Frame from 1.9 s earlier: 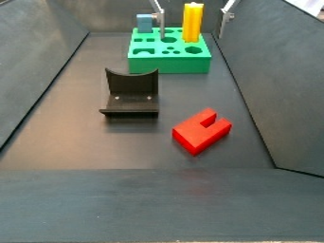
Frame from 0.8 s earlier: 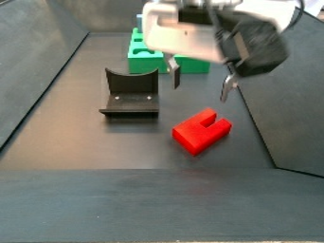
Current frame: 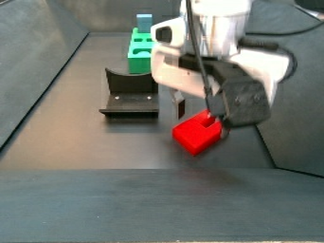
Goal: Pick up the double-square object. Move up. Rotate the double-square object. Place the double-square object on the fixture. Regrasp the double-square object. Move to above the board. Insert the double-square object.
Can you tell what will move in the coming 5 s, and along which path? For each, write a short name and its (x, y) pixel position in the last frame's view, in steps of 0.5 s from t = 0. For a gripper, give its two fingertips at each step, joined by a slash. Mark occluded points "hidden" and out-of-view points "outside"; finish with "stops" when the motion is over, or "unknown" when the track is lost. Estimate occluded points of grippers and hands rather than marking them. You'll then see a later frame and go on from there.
red double-square block: (202, 131) (202, 131) (200, 127) (199, 125) (199, 112) (204, 94) (219, 71) (225, 71) (229, 74) (230, 78) (232, 81)
gripper: (182, 119)/(220, 134) (170, 130)/(203, 149) (177, 132)/(192, 141) (175, 130)/(190, 138) (175, 123)/(190, 131) (179, 105)/(195, 113) (199, 72)/(216, 79) (201, 73)/(213, 81) (204, 73)/(210, 82) (207, 73)/(207, 82) (210, 73)/(203, 81)

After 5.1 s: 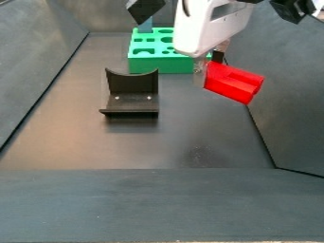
red double-square block: (232, 82) (227, 84) (222, 87) (217, 97) (212, 107) (208, 116) (205, 125) stops
gripper: (211, 74)/(202, 81) (213, 75)/(200, 79) (215, 76)/(198, 78) (216, 77)/(197, 77) (214, 95)/(196, 95) (210, 110)/(194, 110) (218, 114)/(182, 114) (222, 96)/(183, 96) (228, 75)/(187, 75) (224, 76)/(190, 84) (218, 73)/(196, 88)

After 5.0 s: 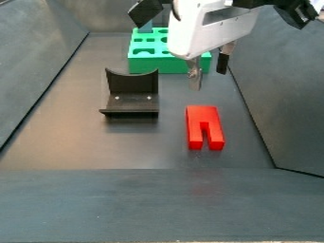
gripper: (218, 73)/(196, 88) (212, 72)/(203, 90) (204, 71)/(212, 91) (198, 71)/(219, 91) (192, 73)/(225, 89) (188, 75)/(229, 86) (186, 78)/(229, 82) (186, 81)/(228, 82) (185, 99)/(225, 100) (184, 113)/(220, 114) (192, 115)/(208, 116)

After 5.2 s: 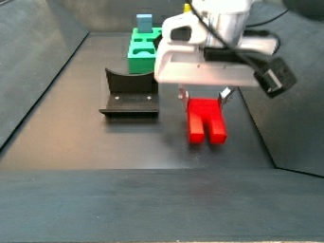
red double-square block: (206, 120) (210, 101) (215, 77) (220, 52) (206, 42) (181, 42) (161, 41) (144, 36) (134, 39) (133, 56) (132, 73)
gripper: (193, 109)/(210, 110) (195, 92)/(212, 93) (197, 70)/(217, 71) (203, 42)/(225, 43) (188, 35)/(208, 36) (166, 35)/(185, 36) (149, 36)/(168, 37) (134, 26)/(154, 27) (122, 22)/(142, 23) (120, 22)/(140, 22) (123, 50)/(141, 50)

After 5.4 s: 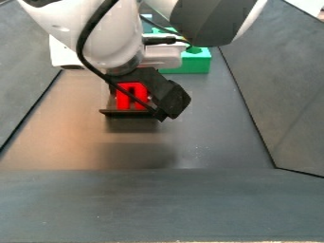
gripper: (123, 70)/(139, 70) (122, 71)/(138, 70) (109, 63)/(147, 63) (103, 35)/(145, 34) (103, 8)/(146, 6) (106, 8)/(147, 5) (106, 11)/(148, 6) (106, 11)/(149, 6) (106, 9)/(151, 6) (105, 6)/(151, 4) (109, 28)/(153, 25)

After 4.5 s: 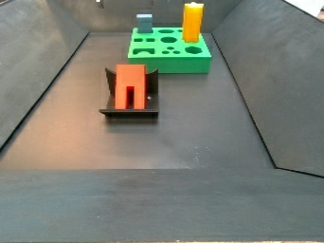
red double-square block: (131, 87) (131, 87) (131, 87) (131, 86) (128, 78) (112, 45) (92, 12) (60, 0) hidden hidden hidden
gripper: (105, 6)/(151, 4) (109, 28)/(153, 25) (114, 59)/(153, 56) (116, 80)/(152, 77) (120, 77)/(137, 75) (105, 45)/(123, 41) (83, 2)/outside outside outside outside outside

